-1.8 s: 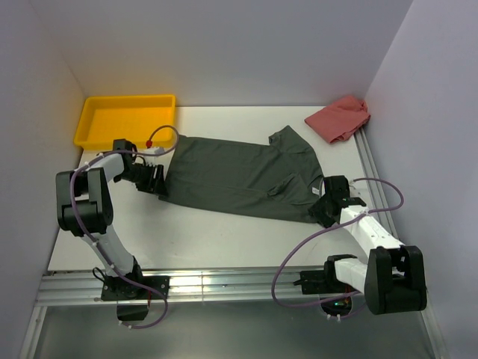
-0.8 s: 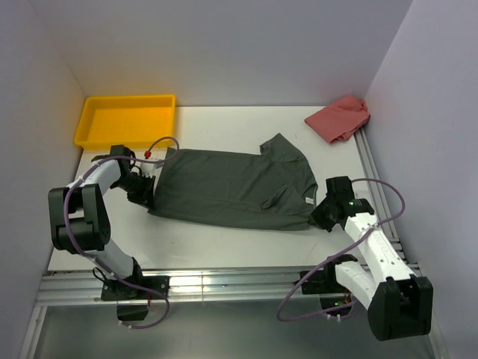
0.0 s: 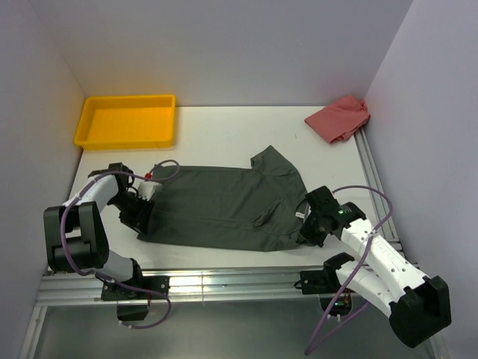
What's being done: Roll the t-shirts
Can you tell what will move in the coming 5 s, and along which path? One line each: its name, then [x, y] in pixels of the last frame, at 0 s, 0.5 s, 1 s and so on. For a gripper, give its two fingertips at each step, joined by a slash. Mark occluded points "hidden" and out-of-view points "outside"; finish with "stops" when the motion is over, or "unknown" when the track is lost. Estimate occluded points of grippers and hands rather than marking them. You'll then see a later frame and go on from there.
robot's left gripper: [141, 232]/[146, 234] [127, 219]/[138, 223] [133, 172]/[144, 174] [146, 158]/[158, 161] [152, 160]/[163, 164] [159, 163]/[163, 165] [161, 164]/[161, 164] [160, 164]/[160, 164] [158, 162]/[158, 162] [156, 168]/[156, 168] [154, 179]/[154, 179]
robot's right gripper: [298, 242]/[298, 242] [295, 237]/[308, 247] [283, 177]/[296, 184] [269, 135]/[280, 140] [267, 142]/[277, 146] [267, 148]/[276, 150] [273, 150]/[273, 150] [277, 141]/[277, 141] [282, 149]/[282, 149] [290, 163]/[290, 163] [292, 179]/[292, 179]

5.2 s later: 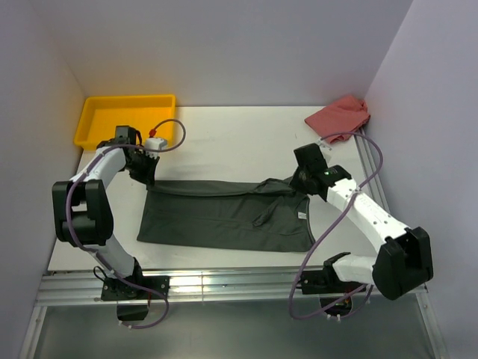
robot's left gripper: [154, 184]/[154, 184] [154, 192]/[154, 192] [153, 197]/[153, 197] [150, 201]/[156, 204] [146, 182]/[156, 187] [147, 183]/[157, 188] [148, 184]/[157, 188] [148, 185]/[157, 189] [148, 186]/[157, 190] stops
robot's right gripper: [294, 186]/[294, 186] [294, 196]/[294, 196] [295, 210]/[295, 210] [292, 214]/[299, 218] [282, 207]/[285, 209] [259, 207]/[263, 208] [261, 209]/[268, 211] [265, 205]/[273, 207] [266, 207]/[270, 208] [267, 212]/[267, 212] [261, 219]/[265, 220]

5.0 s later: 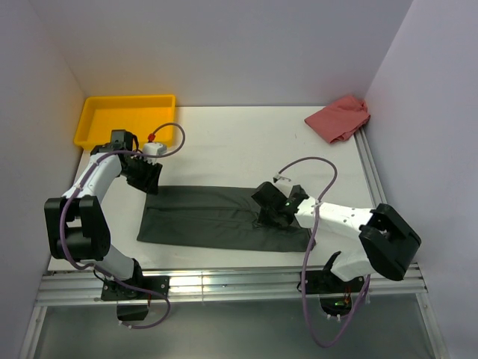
dark green t-shirt: [227, 218] [227, 218] [227, 218] [227, 218] [227, 218] [227, 218] [227, 218] [227, 218] [227, 218] [228, 216] [262, 209]
robot's right gripper: [261, 220]/[265, 221] [254, 222]/[262, 224] [253, 224]/[263, 227] [267, 210]/[277, 215] [269, 213]/[278, 217] [268, 226]/[277, 229] [282, 204]/[292, 210] [293, 210]/[308, 219] [292, 216]/[304, 222] [294, 212]/[295, 213] [327, 199]/[328, 200]

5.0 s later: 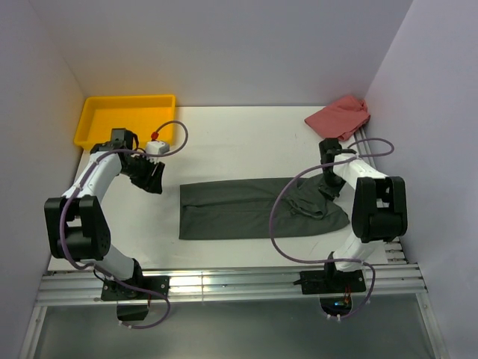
robot's left gripper: [154, 187]/[162, 192] [159, 193]/[168, 197] [173, 192]/[182, 193] [178, 190]/[186, 190] [181, 191]/[187, 191] [185, 192]/[185, 192] [181, 191]/[181, 191] [183, 184]/[183, 184] [190, 183]/[190, 183] [196, 187]/[196, 187] [198, 188]/[198, 188]
robot's right gripper: [328, 198]/[330, 200] [328, 191]/[339, 198] [240, 203]/[251, 207] [179, 223]/[190, 224] [183, 233]/[191, 233] [186, 234]/[187, 234] [181, 231]/[181, 231] [178, 221]/[178, 221] [191, 225]/[191, 225] [200, 230]/[200, 230] [203, 231]/[203, 231]

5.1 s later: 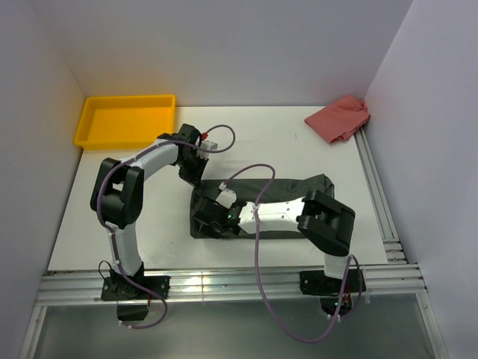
robot's left gripper: [199, 188]/[199, 188] [200, 186]/[200, 186] [200, 186]/[201, 187] [199, 186]/[201, 187] [196, 183]/[205, 187] [193, 168]/[206, 174] [185, 179]/[197, 183] [191, 182]/[202, 185] [194, 188]/[203, 189] [200, 190]/[201, 190] [199, 190]/[199, 190]
robot's right gripper: [202, 230]/[205, 231] [201, 224]/[209, 227] [183, 211]/[192, 213] [193, 215]/[201, 216] [200, 218]/[204, 219] [208, 221]/[212, 221] [205, 218]/[211, 219] [210, 227]/[215, 228] [212, 231]/[216, 231] [206, 221]/[214, 222] [186, 221]/[194, 221]

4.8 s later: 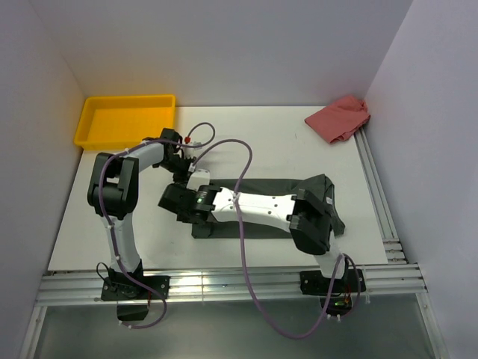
dark green t-shirt: [267, 208] [267, 208] [266, 208] [263, 209] [255, 212] [254, 215] stops
robot's left gripper: [199, 191]/[199, 191] [198, 190]/[198, 190] [198, 190]/[198, 190] [195, 190]/[195, 190] [186, 191]/[186, 191] [181, 188]/[190, 189] [172, 190]/[182, 190] [178, 207]/[184, 206] [183, 210]/[183, 210] stops
robot's right gripper: [186, 214]/[194, 215] [194, 227]/[202, 227] [193, 231]/[204, 231] [196, 232]/[196, 232] [186, 235]/[186, 235] [188, 240]/[188, 240] [184, 238]/[184, 238] [185, 238]/[185, 238] [185, 233]/[191, 234] [169, 221]/[178, 222] [177, 220]/[187, 220]

